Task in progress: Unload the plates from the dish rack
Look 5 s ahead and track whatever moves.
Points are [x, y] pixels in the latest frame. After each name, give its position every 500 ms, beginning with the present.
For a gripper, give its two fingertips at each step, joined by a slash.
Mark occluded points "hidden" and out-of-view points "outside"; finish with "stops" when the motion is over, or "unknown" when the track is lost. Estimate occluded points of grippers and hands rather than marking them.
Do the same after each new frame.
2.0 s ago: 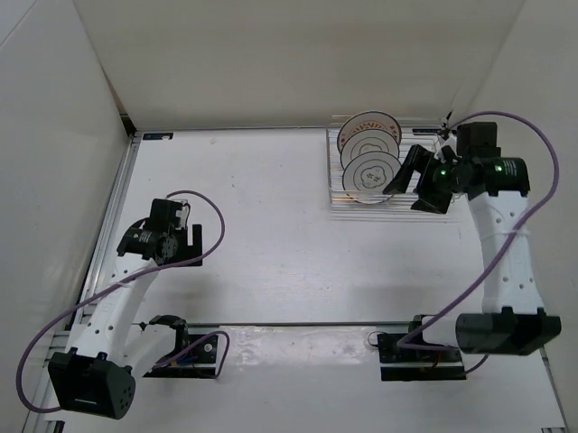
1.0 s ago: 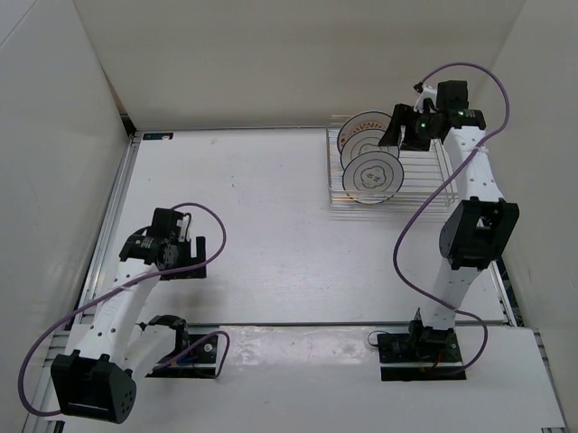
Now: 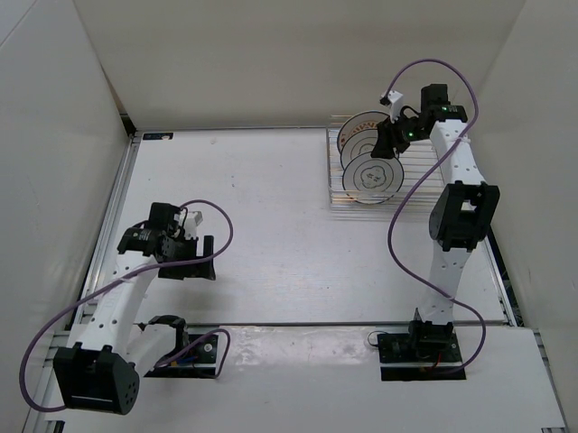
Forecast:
white plate with dark rim: [373, 178] [372, 177] [366, 169] [365, 164] [368, 156] [372, 139] [340, 192] [312, 258] stops
white plate with dark rim: [370, 154] [370, 154] [365, 148] [363, 144] stops
white wire dish rack: [393, 169] [392, 168] [386, 160] [384, 156] stops
robot's right gripper: [372, 155]/[380, 148] [372, 158]/[376, 155] [373, 153]/[375, 152] [378, 149]/[379, 148] [381, 145]/[382, 144] [393, 121]/[393, 121] [347, 190]/[347, 190] [330, 247]/[330, 247] [328, 252]/[334, 254] [350, 222]/[356, 220] [369, 145]/[385, 141]

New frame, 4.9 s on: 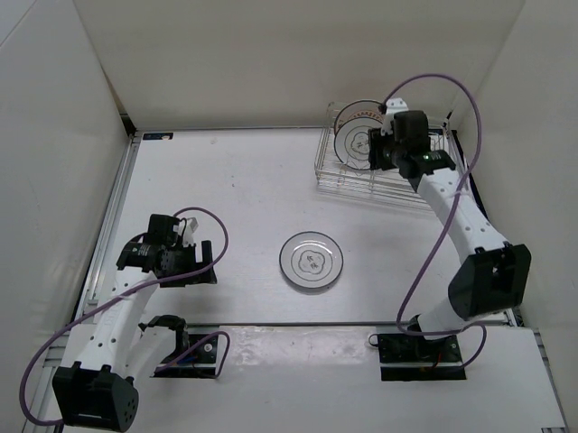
robot's left gripper: [186, 283]/[215, 280] [181, 283]/[212, 280] [183, 280]/[213, 278] [184, 281]/[212, 276] [186, 279]/[213, 270] [189, 274]/[214, 263] stops
robot's right gripper: [370, 159]/[384, 157] [366, 138]/[382, 127] [368, 122]/[380, 111] [368, 133]/[378, 124] [363, 129]/[372, 121] [369, 118]/[375, 113] [364, 127]/[368, 124] [362, 127]/[362, 127] [360, 138]/[367, 133] [366, 106]/[382, 96] [373, 110]/[384, 103]

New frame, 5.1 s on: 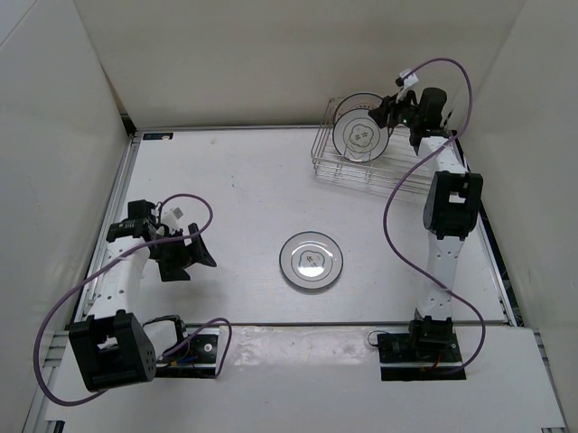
white plate with dark rim: [360, 135] [360, 135] [360, 135] [355, 139] [358, 133] [362, 114] [337, 168] [321, 221] [315, 261] [312, 255] [315, 255]
robot's right gripper: [370, 112]/[380, 106] [367, 115]/[374, 110] [370, 120]/[373, 119] [368, 126]/[368, 126] [371, 122]/[371, 122] [380, 96]/[380, 96] [362, 136]/[362, 136] [335, 235]/[335, 235] [327, 244]/[327, 244] [321, 235]/[323, 234] [319, 239]/[333, 236]

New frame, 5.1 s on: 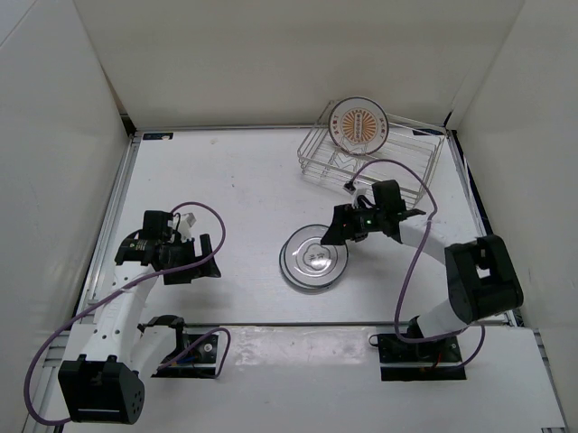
plate with orange sunburst pattern: [359, 125] [359, 125] [359, 125] [359, 125] [359, 125] [358, 125] [359, 122] [358, 110] [335, 118] [290, 185] [273, 196]
robot's left gripper: [191, 280]/[219, 274] [191, 281]/[219, 276] [185, 282]/[214, 276] [189, 275]/[217, 268] [194, 255]/[221, 248] [195, 253]/[222, 246] [194, 255]/[221, 248] [193, 254]/[221, 247] [194, 226]/[218, 213] [227, 206]/[239, 190] [233, 207]/[245, 194]
robot's right gripper: [321, 241]/[336, 237] [355, 159]/[381, 144] [385, 99]/[402, 91] [371, 104]/[386, 97] [365, 105]/[376, 99] [371, 113]/[376, 110] [371, 126]/[372, 126] [382, 105]/[383, 105] [350, 120]/[351, 119] [312, 188]/[312, 188] [286, 197]/[286, 197]

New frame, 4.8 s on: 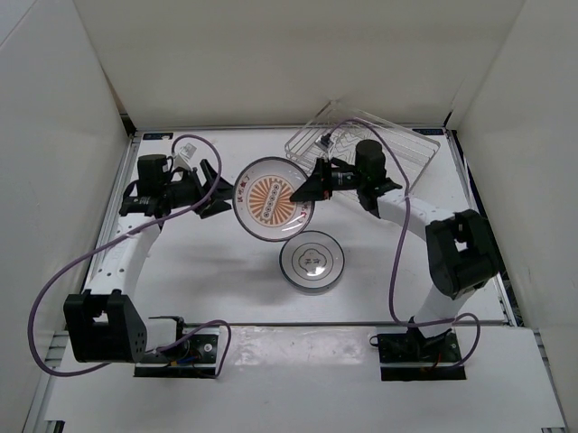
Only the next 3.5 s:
plate with orange sunburst pattern: [274, 199] [273, 189] [272, 187] [265, 194] [242, 209] [230, 229] [231, 235] [230, 235]
robot's left gripper: [232, 206]/[243, 193] [224, 205]/[238, 191] [221, 205]/[234, 192] [244, 206]/[246, 204] [219, 224]/[220, 222] [214, 245]/[219, 239] [200, 283]/[219, 261] [170, 227]/[197, 212]
robot's right gripper: [289, 197]/[289, 198] [286, 192]/[287, 192] [291, 188]/[291, 188] [280, 196]/[280, 196] [289, 189]/[297, 199] [308, 178]/[319, 183] [325, 167]/[344, 174] [377, 171]/[404, 183]

